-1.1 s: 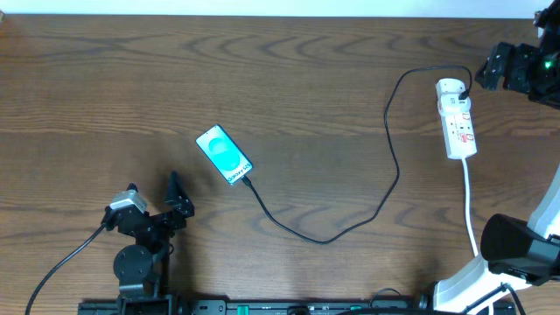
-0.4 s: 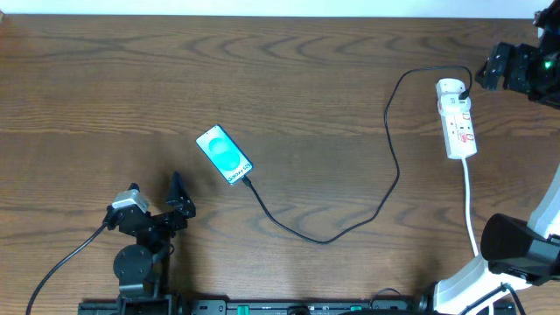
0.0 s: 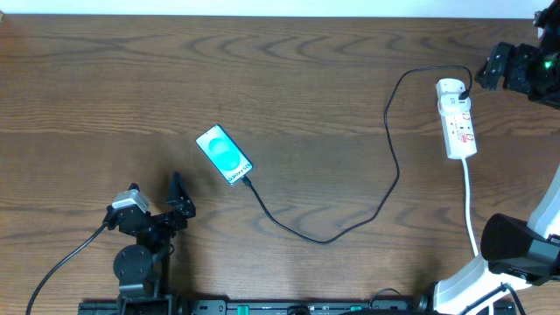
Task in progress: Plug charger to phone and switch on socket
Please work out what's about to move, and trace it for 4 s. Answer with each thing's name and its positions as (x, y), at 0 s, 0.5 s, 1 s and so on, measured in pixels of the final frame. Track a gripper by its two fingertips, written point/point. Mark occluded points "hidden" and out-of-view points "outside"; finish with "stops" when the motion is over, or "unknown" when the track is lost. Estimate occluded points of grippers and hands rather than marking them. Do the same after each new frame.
robot's right gripper: (478, 77)/(530, 92) (472, 83)/(523, 97) (407, 89)/(459, 77) (392, 156)/(443, 139) (387, 186)/(435, 174) (396, 183)/(445, 175) stops

